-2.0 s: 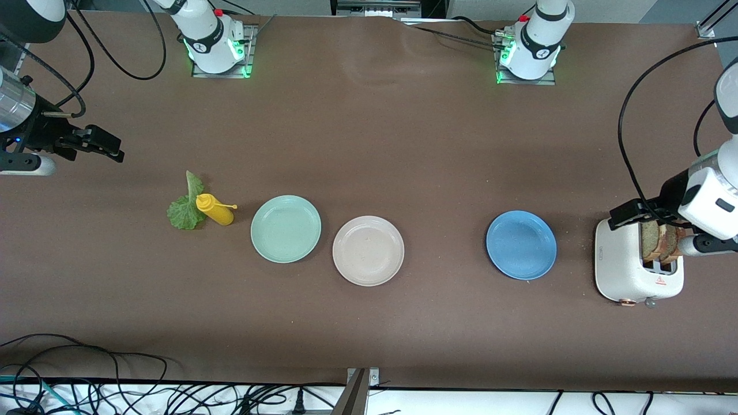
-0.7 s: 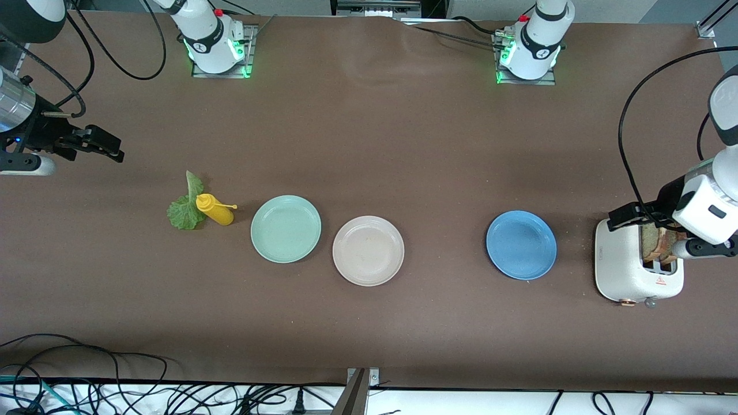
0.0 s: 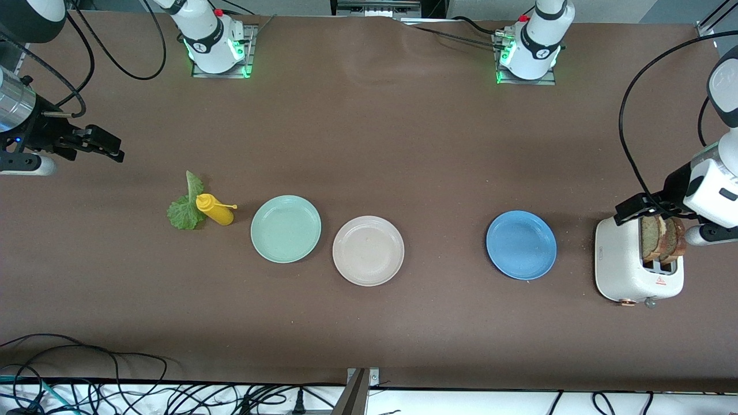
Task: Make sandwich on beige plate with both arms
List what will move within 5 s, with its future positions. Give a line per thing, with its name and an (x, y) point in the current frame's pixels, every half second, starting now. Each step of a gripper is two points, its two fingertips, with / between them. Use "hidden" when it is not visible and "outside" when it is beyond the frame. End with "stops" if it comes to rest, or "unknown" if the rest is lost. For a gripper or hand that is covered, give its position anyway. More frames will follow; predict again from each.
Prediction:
robot's left gripper: (617, 221)/(659, 215) (619, 219)/(662, 214) (620, 215)/(663, 211) (602, 208)/(645, 205) (595, 212)/(637, 207) (601, 216)/(642, 211) (619, 212)/(664, 211) (632, 212)/(677, 210) stops

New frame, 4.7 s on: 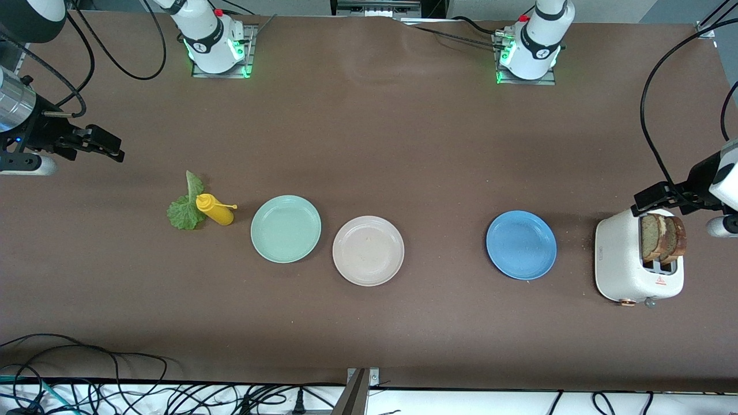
robot's left gripper: (634, 212)/(679, 210) (632, 212)/(676, 210) (637, 212)/(681, 210) (640, 213)/(683, 210) (644, 214)/(688, 210) (651, 217)/(693, 218) (647, 227)/(686, 232) (641, 233)/(679, 238) (636, 234)/(672, 239) (638, 235)/(664, 239) (651, 237)/(656, 238)

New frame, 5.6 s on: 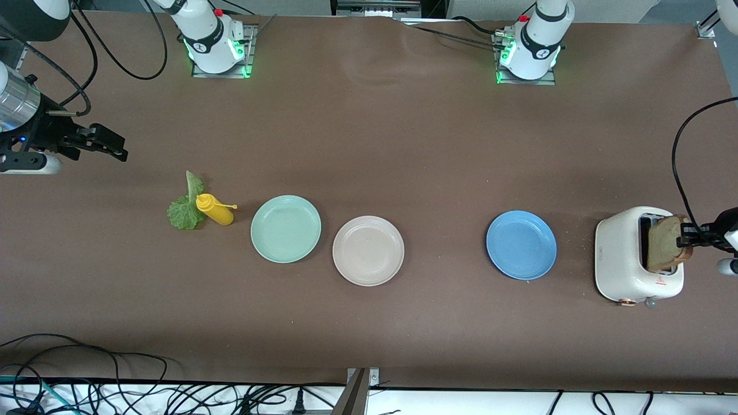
bread slice: (665, 243) (606, 239) (496, 240) (406, 245) (372, 250) (360, 249) (362, 253) (365, 254) stops
robot's left gripper: (679, 243)/(684, 243) (628, 235)/(631, 235) (510, 231)/(513, 230) (409, 240)/(412, 239) (378, 245)/(381, 244) (365, 243)/(367, 242) (364, 248)/(368, 245) (366, 252)/(388, 241) (380, 245)/(409, 235) (436, 255)/(467, 245) (532, 242)/(569, 235)
robot's right gripper: (79, 156)/(123, 157) (80, 156)/(123, 157) (80, 156)/(124, 157) (80, 156)/(124, 157) (80, 156)/(124, 157) (80, 156)/(124, 157) (80, 156)/(124, 157) (80, 156)/(124, 157) (80, 156)/(124, 157) (96, 157)/(140, 156) (114, 159)/(153, 158)

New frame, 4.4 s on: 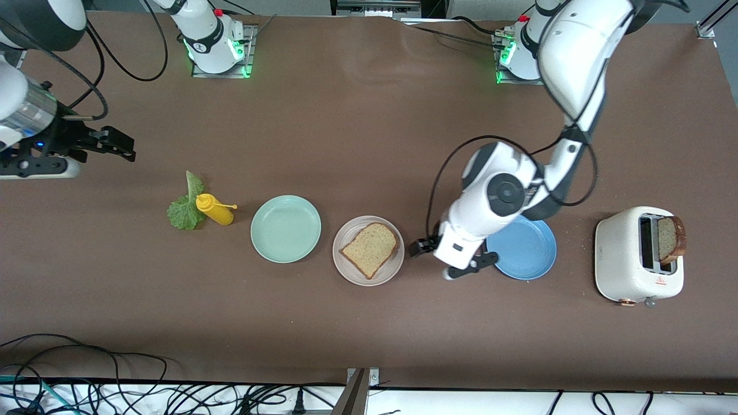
green lettuce leaf: (187, 205) (187, 205) (187, 205) (187, 205) (186, 207) (182, 212) (170, 216) (173, 215) (219, 224) (296, 243) (337, 249)
robot's left gripper: (413, 252)/(443, 243) (507, 249)/(543, 240) (586, 228)/(631, 226) (609, 228)/(654, 227) (609, 228)/(654, 227) (609, 228)/(654, 227) (611, 229)/(656, 227) stops
robot's right gripper: (87, 158)/(131, 157) (112, 158)/(152, 157) (141, 164)/(175, 163) (166, 178)/(196, 177) (179, 182)/(193, 181) (184, 184)/(185, 184) (171, 186)/(173, 186) (162, 176)/(164, 176) (229, 181)/(230, 181) (318, 217)/(319, 218) (374, 227)/(375, 227)

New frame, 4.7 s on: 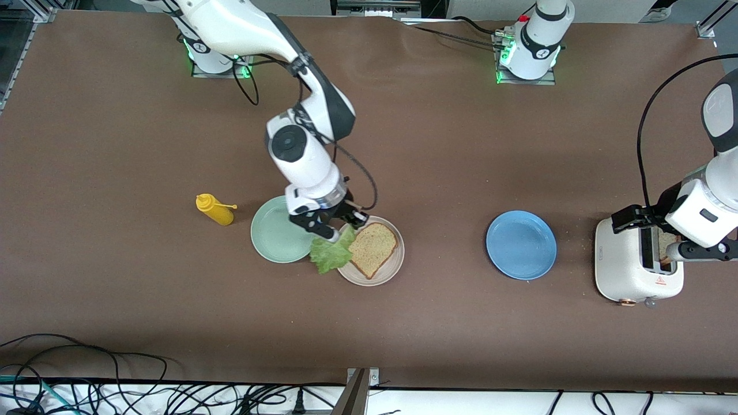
green lettuce leaf: (332, 250) (341, 248) (350, 245) (357, 243) stops
robot's left gripper: (615, 228)/(661, 227) (615, 228)/(661, 227) (615, 228)/(661, 227) (629, 228)/(675, 228) (673, 225)/(718, 225) (670, 232)/(710, 233) (656, 244)/(692, 245) (664, 244)/(696, 246) (664, 245)/(691, 247) (672, 246)/(678, 247) (673, 246)/(678, 247)
robot's right gripper: (353, 226)/(355, 226) (375, 226)/(379, 228) (363, 218)/(388, 226) (296, 205)/(331, 207) (205, 190)/(244, 183) (143, 183)/(176, 168) (132, 195)/(151, 171) (155, 219)/(163, 190) (182, 228)/(186, 196) (209, 225)/(211, 194) (221, 218)/(221, 200)

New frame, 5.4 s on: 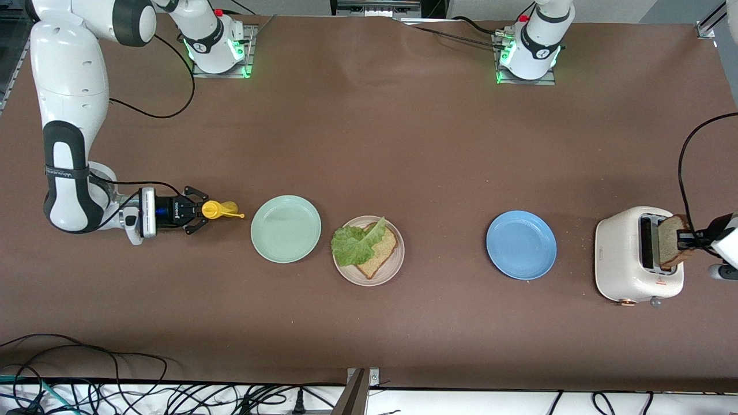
bread slice: (675, 241) (697, 241) (718, 228) (711, 221) (701, 223) (696, 224) (653, 223) (577, 222) (499, 228) (418, 241) (379, 250)
yellow mustard bottle: (220, 210) (230, 220) (255, 225) (284, 230) (290, 224) (294, 221) (285, 221) (268, 221) (250, 217) (231, 208) (227, 206)
robot's left gripper: (680, 245)/(684, 246) (710, 240)/(715, 240) outside (732, 218)/(737, 218) (715, 220)/(719, 221) (712, 220)/(717, 221) (709, 221)/(714, 221) (620, 227)/(624, 226) (494, 223)/(497, 222) (416, 240)/(418, 238) (387, 252)/(390, 250)
robot's right gripper: (225, 211)/(224, 207) (235, 220)/(234, 217) (258, 224)/(259, 222) (280, 230)/(281, 228) (294, 226)/(295, 224) (299, 225)/(300, 222) (293, 225)/(294, 222) (266, 223)/(267, 221) (239, 213)/(239, 211) (226, 205)/(226, 202) (233, 205)/(232, 203)

